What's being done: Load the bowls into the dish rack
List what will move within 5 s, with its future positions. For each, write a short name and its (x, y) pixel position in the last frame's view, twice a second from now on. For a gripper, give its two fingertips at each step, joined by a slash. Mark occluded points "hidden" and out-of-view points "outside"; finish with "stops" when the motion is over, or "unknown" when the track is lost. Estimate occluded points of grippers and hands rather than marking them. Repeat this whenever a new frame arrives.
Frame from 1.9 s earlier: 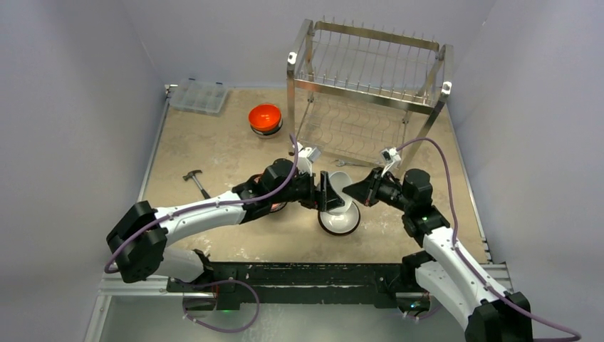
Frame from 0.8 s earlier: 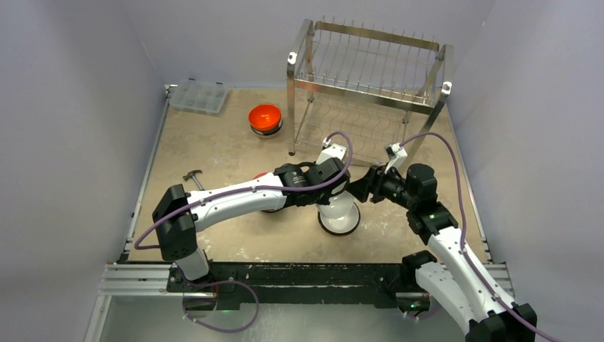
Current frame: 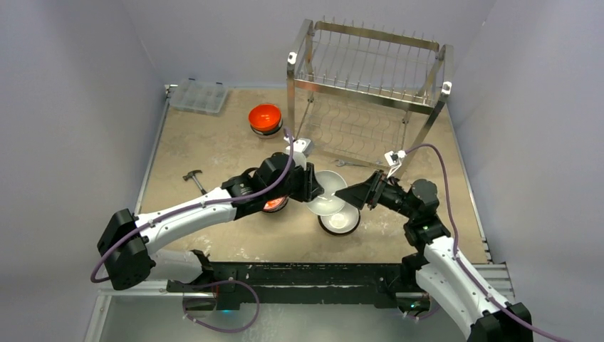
white bowl: (327, 193) (334, 191) (335, 190) (336, 190) (337, 192) (338, 195) (339, 196) (340, 193) (339, 187) (338, 182) (336, 174)
metal dish rack: (368, 94) (368, 94) (368, 94) (368, 94) (368, 94) (368, 94) (368, 94) (368, 96) (369, 103) (370, 111) (371, 116)
robot's left gripper: (318, 188)/(323, 189) (330, 186)/(334, 188) (330, 188)/(335, 190) (320, 184)/(335, 190) (298, 171)/(320, 175) (273, 137)/(296, 138) (281, 108)/(302, 113) (294, 108)/(300, 110) (300, 133)/(306, 135) (308, 149)/(315, 151) (286, 156)/(309, 159)
robot's right gripper: (336, 192)/(343, 189) (325, 196)/(329, 193) (324, 196)/(327, 194) (324, 193)/(329, 192) (328, 195)/(336, 194) (330, 196)/(339, 195) (331, 197)/(340, 196) (332, 194)/(342, 191) (335, 192)/(347, 191) (337, 188)/(350, 188) (331, 174)/(345, 174)

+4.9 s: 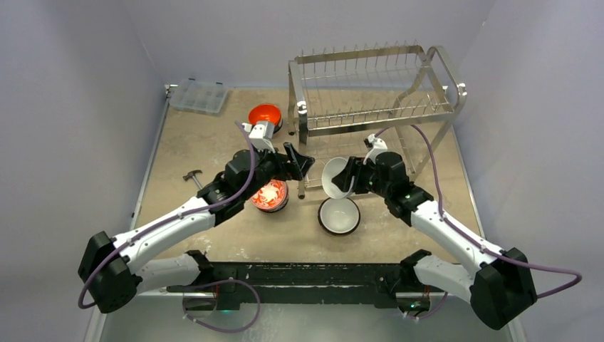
white bowl: (338, 178) (331, 164) (324, 151) (320, 142) (316, 135) (317, 134) (317, 133) (317, 136) (321, 146) (329, 164) (334, 179)
robot's left gripper: (291, 156)/(313, 159) (257, 152)/(281, 152) (247, 154)/(273, 157) (231, 154)/(260, 156) (231, 156)/(260, 158) (232, 156)/(260, 159) (234, 157)/(262, 160) (236, 158)/(263, 161) (239, 159)/(265, 163) (249, 162)/(273, 167) (281, 182)/(298, 183)
robot's right gripper: (333, 179)/(346, 178) (328, 164)/(341, 164) (322, 148)/(334, 148) (318, 136)/(331, 136) (313, 134)/(327, 132) (322, 127)/(330, 126) (324, 126)/(332, 125) (329, 131)/(337, 131) (330, 135)/(338, 135) (336, 161)/(345, 161) (342, 169)/(350, 169)

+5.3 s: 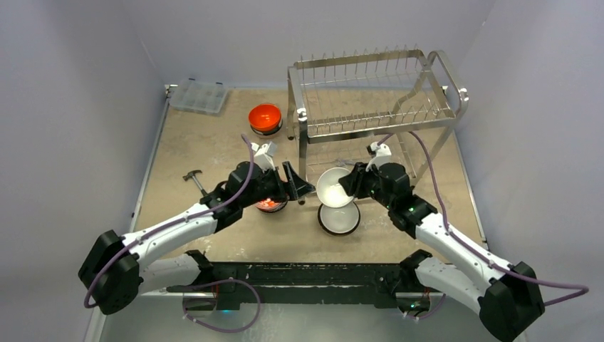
white bowl: (335, 187) (336, 199) (333, 202) (328, 204) (325, 207) (325, 211) (325, 210) (326, 209) (327, 208) stops
robot's left gripper: (298, 189)/(314, 188) (323, 201)/(325, 201) (314, 202)/(316, 202) (316, 201)/(317, 201) (317, 206)/(318, 206) (316, 210)/(318, 210) (316, 209)/(318, 209) (317, 208)/(318, 208) (317, 207)/(318, 207) (317, 198)/(319, 198) (320, 195)/(321, 195)
robot's right gripper: (340, 180)/(347, 178) (338, 188)/(344, 185) (328, 192)/(344, 188) (329, 207)/(340, 207) (322, 205)/(332, 205) (318, 207)/(329, 209) (317, 207)/(328, 209) (315, 205)/(327, 207) (317, 205)/(326, 207) (321, 209)/(328, 210) (314, 201)/(322, 204)

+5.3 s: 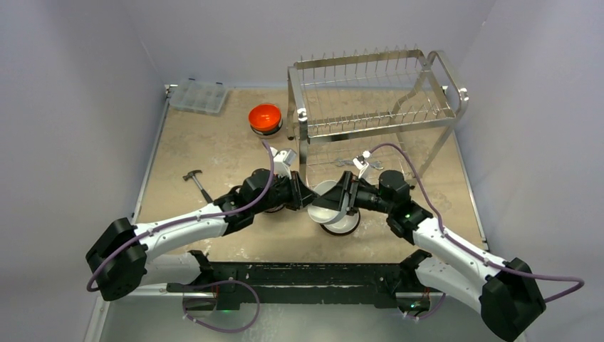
white bowl: (327, 202) (323, 204) (321, 204) (319, 203) (320, 203) (320, 203) (318, 202) (315, 202) (314, 206) (318, 208) (332, 189)
robot's left gripper: (319, 196)/(320, 197) (314, 193)/(315, 193) (312, 194)/(314, 195) (309, 193)/(310, 193) (309, 192)/(311, 193) (309, 189)/(312, 191) (307, 191)/(308, 192) (304, 189)/(305, 190) (297, 184)/(308, 188) (288, 180)/(307, 186) (278, 174)/(298, 178)
robot's right gripper: (313, 202)/(322, 206) (314, 206)/(320, 209) (312, 205)/(320, 209) (311, 203)/(320, 208) (312, 206)/(319, 210) (313, 208)/(319, 211) (310, 202)/(320, 206) (312, 201)/(320, 207) (313, 202)/(320, 207) (316, 206)/(325, 212) (339, 184)/(349, 192)

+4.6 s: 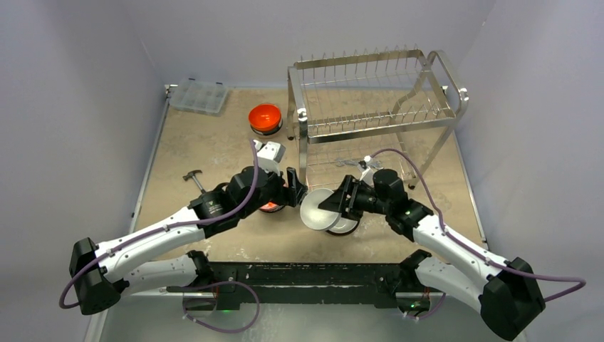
white bowl: (320, 209) (337, 182) (330, 167) (323, 153) (317, 143) (315, 138) hidden hidden hidden (314, 137) (314, 137)
robot's left gripper: (287, 180)/(306, 186) (274, 173)/(293, 176) (266, 171)/(289, 173) (242, 165)/(263, 161) (230, 170)/(253, 168) (229, 171)/(253, 170) (229, 171)/(253, 170) (230, 171)/(253, 170) stops
robot's right gripper: (319, 205)/(329, 210) (338, 178)/(348, 186) (330, 162)/(340, 168) (326, 145)/(337, 148) (312, 139)/(327, 140) (315, 132)/(332, 131) (310, 132)/(327, 130) (313, 131)/(330, 128) (305, 133)/(322, 130) (296, 138)/(322, 136) (304, 141)/(329, 143)

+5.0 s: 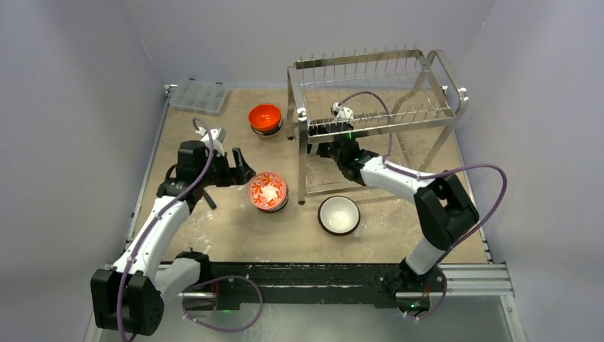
orange and white patterned bowl: (268, 191) (267, 190) (266, 189) (268, 190) (273, 192) (281, 197) (295, 203) (303, 208) (305, 212) stops
robot's left gripper: (233, 174)/(255, 173) (246, 180)/(262, 181) (254, 187)/(255, 187) (249, 183)/(250, 183) (256, 181)/(257, 181) (271, 188)/(272, 188) (288, 196)/(289, 196) (296, 199)/(297, 199) (297, 203)/(298, 203) (299, 203)/(300, 203) (296, 199)/(302, 202)
robot's right gripper: (304, 141)/(329, 143) (315, 154)/(337, 158) (316, 160)/(337, 163) (316, 169)/(335, 171) (316, 178)/(329, 179) (318, 186)/(328, 187) (308, 203)/(315, 204) (302, 207)/(308, 209) (296, 214)/(304, 217) stops

